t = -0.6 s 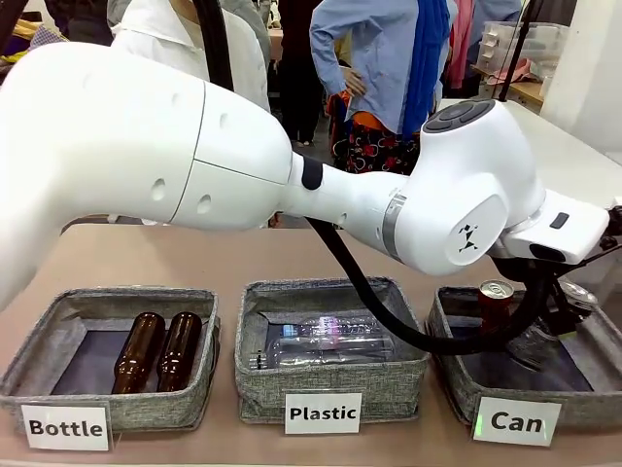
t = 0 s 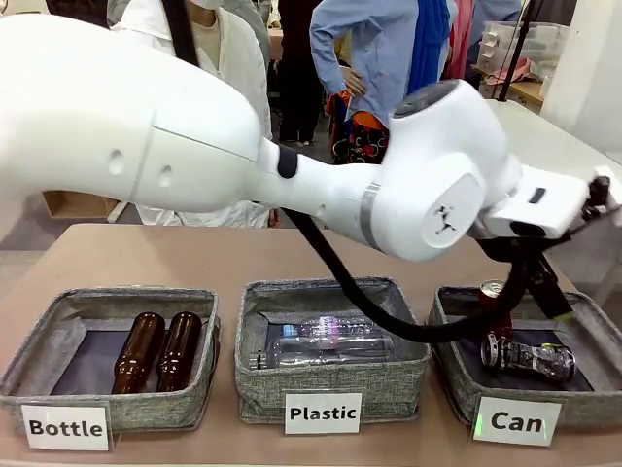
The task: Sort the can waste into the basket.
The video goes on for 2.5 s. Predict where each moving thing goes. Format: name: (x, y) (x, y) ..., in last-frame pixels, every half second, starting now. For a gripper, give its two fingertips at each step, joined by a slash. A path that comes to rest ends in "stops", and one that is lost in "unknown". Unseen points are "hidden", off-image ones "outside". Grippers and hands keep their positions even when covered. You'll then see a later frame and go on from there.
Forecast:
crushed black and silver can: (529, 357) (534, 370) stops
robot's left gripper: (566, 321)/(543, 274) (474, 300)/(452, 262) (336, 253)/(323, 242) (155, 209)/(172, 230) (134, 209)/(156, 234) (139, 209)/(159, 232)
robot's right gripper: outside outside (528, 273)/(512, 235) (482, 264)/(476, 227) (456, 242)/(469, 191) (462, 244)/(474, 195)

